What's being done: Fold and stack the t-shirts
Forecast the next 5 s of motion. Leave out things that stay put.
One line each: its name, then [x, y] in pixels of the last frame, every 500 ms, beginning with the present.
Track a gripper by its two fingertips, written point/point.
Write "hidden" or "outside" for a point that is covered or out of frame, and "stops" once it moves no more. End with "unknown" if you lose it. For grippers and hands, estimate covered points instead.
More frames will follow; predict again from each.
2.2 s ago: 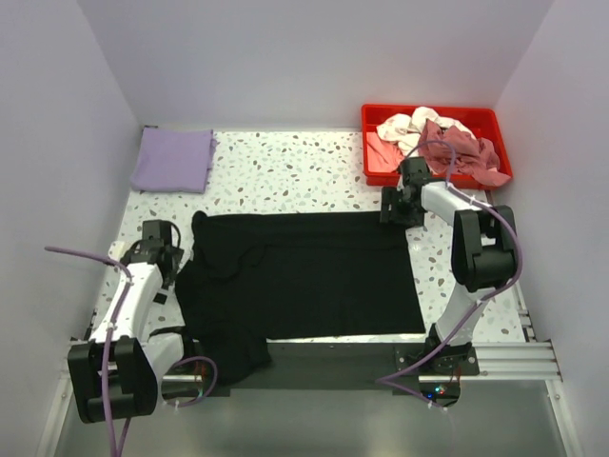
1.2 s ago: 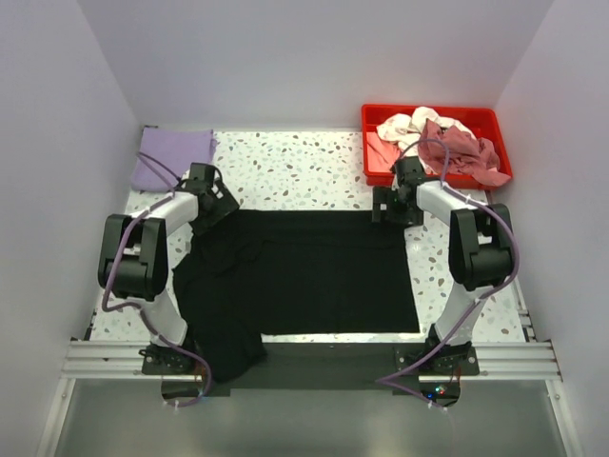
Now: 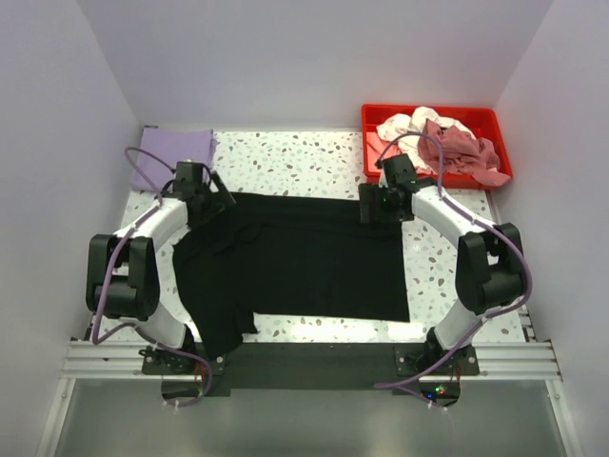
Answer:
robot's left gripper: [206, 220]/[232, 204] [188, 227]/[210, 208] [196, 226]/[217, 207] [175, 238]/[198, 217] [182, 221]/[204, 201] [204, 212]/[223, 193] [202, 211]/[223, 193] [204, 206]/[224, 188] [204, 206]/[224, 188] [193, 196]/[215, 177] [220, 187]/[244, 173]
robot's right gripper: [363, 221]/[393, 220] [363, 236]/[393, 235] [371, 235]/[401, 234] [374, 234]/[404, 234] [371, 230]/[401, 231] [371, 229]/[400, 229] [373, 231]/[402, 231] [372, 231]/[402, 231] [372, 231]/[402, 231] [373, 229]/[403, 229] [372, 218]/[402, 218]

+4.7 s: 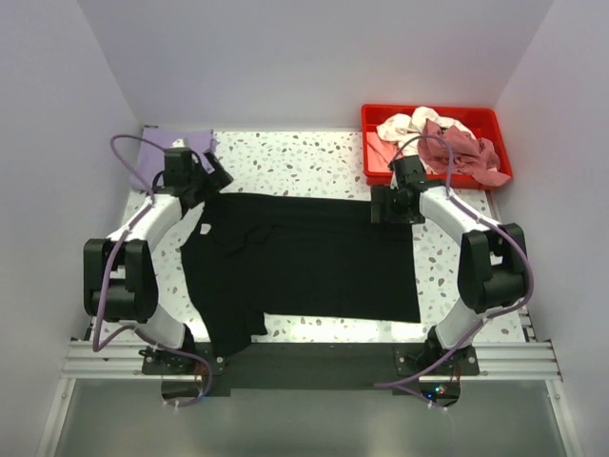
black t-shirt: [297, 263] [297, 263] [298, 259] [299, 254] [300, 252] stops
robot's left gripper: [207, 195]/[231, 179] [217, 193]/[242, 179] [206, 197]/[230, 182] [210, 187]/[233, 172] [203, 177]/[230, 162] [224, 280]/[255, 269] [226, 328]/[256, 317] [228, 333]/[251, 325] [234, 335]/[251, 330] [243, 333]/[243, 333] [241, 303]/[241, 303]
robot's right gripper: [374, 223]/[405, 223] [369, 217]/[399, 217] [369, 218]/[398, 218] [371, 211]/[399, 212] [379, 193]/[411, 196] [382, 215]/[414, 218] [382, 219]/[413, 223] [382, 222]/[414, 225] [383, 222]/[414, 225] [384, 221]/[416, 225] [394, 238]/[426, 247]

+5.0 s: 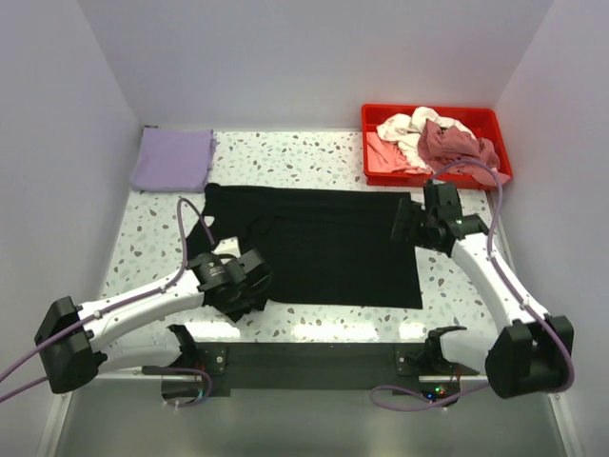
black t-shirt: [302, 248] [302, 247] [303, 245] [304, 243] [307, 236] [307, 229] [306, 225] stops
robot's left gripper: [240, 304]/[241, 304] [238, 295]/[238, 295] [238, 289]/[238, 289] [235, 281]/[235, 281] [235, 254]/[235, 254] [248, 212]/[248, 212] [246, 203]/[246, 203] [237, 195]/[237, 195] [225, 187]/[246, 189] [221, 196]/[252, 193] [237, 220]/[264, 214]
robot's right gripper: [393, 236]/[426, 244] [390, 289]/[420, 306] [392, 297]/[414, 311] [402, 298]/[406, 300] [402, 274]/[403, 274] [399, 249]/[400, 249] [399, 234]/[400, 235] [398, 229]/[400, 230] [389, 214]/[416, 223] [378, 216]/[409, 224] [339, 216]/[367, 211]

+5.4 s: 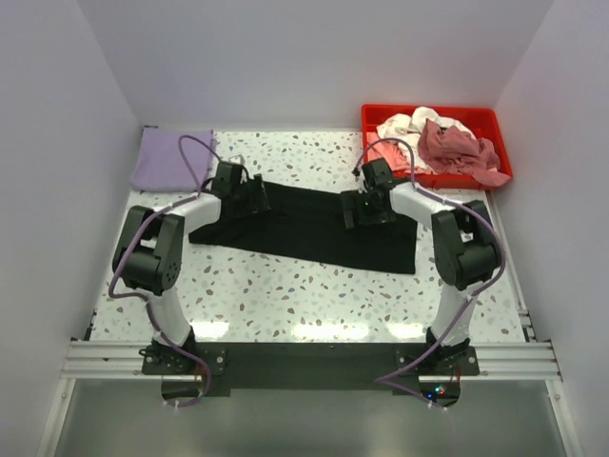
black t-shirt: [306, 226] [308, 231] [309, 236] stops
robot's left gripper: [242, 214]/[269, 207] [279, 183]/[306, 179] [306, 175]/[332, 170] [309, 170]/[333, 161] [309, 165]/[333, 157] [280, 132]/[311, 125] [246, 221]/[275, 214] [252, 305]/[280, 301] [263, 330]/[276, 329] [267, 328]/[267, 328] [266, 329]/[266, 329]
robot's right gripper: [347, 230]/[374, 225] [330, 287]/[358, 280] [286, 321]/[310, 308] [289, 320]/[311, 305] [286, 315]/[306, 299] [287, 329]/[308, 315] [291, 317]/[313, 302] [335, 308]/[365, 301] [340, 309]/[371, 307] [340, 316]/[370, 315] [341, 330]/[357, 330]

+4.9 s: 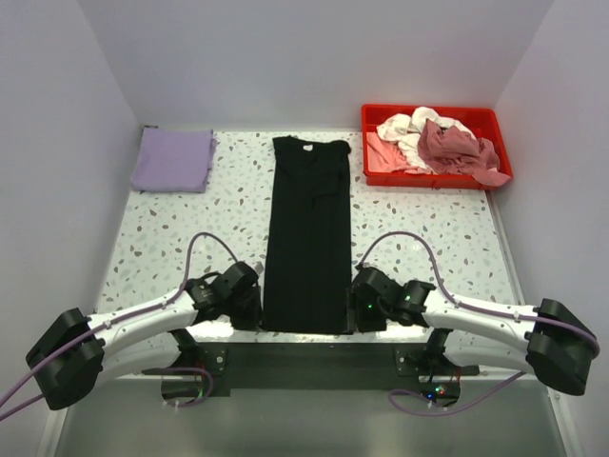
black t-shirt: [310, 238] [310, 238] [310, 239] [310, 243] [310, 226] [311, 209] [311, 204] stops
robot's left gripper: [266, 329]/[266, 329] [266, 329]/[267, 329] [267, 329]/[267, 329] [266, 338]/[266, 338] [285, 283]/[285, 283] [284, 221]/[284, 221] [277, 201]/[278, 201] [280, 205]/[280, 205] [274, 208]/[289, 205] [263, 206]/[290, 200] [251, 248]/[278, 241]
robot's right gripper: [341, 330]/[358, 330] [339, 331]/[353, 331] [345, 333]/[346, 333] [348, 340]/[349, 340] [337, 283]/[337, 283] [342, 229]/[342, 229] [344, 208]/[345, 208] [342, 210]/[343, 210] [337, 209]/[350, 210] [324, 209]/[351, 212] [331, 243]/[356, 247]

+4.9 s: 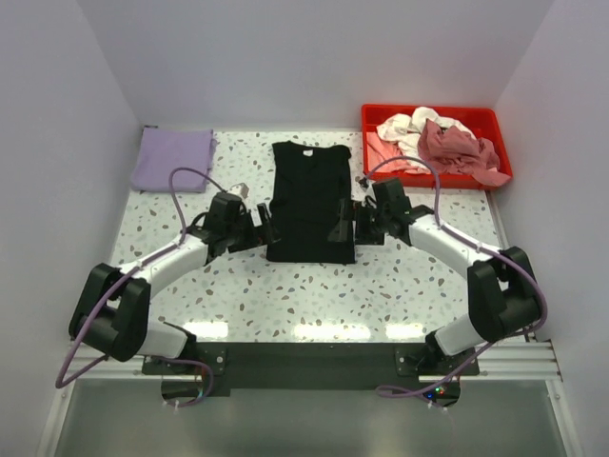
black t-shirt: [311, 204] [311, 204] [311, 205] [311, 205] [311, 213] [311, 235] [310, 257] [310, 240] [310, 225] [308, 218] [307, 214]
robot's left gripper: [252, 243]/[279, 236] [261, 257]/[277, 252] [273, 259]/[274, 259] [273, 258]/[273, 258] [272, 258]/[272, 258] [268, 295]/[268, 295] [263, 319]/[263, 319] [267, 266]/[267, 266] [263, 218]/[263, 218] [264, 193]/[264, 193] [270, 179]/[271, 179]
robot's right gripper: [328, 238]/[354, 241] [338, 255]/[365, 260] [339, 258]/[366, 266] [345, 261]/[355, 265] [348, 264]/[348, 265] [348, 305]/[349, 305] [356, 323]/[357, 324] [359, 273]/[359, 273] [355, 225]/[356, 225] [353, 201]/[353, 201] [350, 190]/[350, 190]

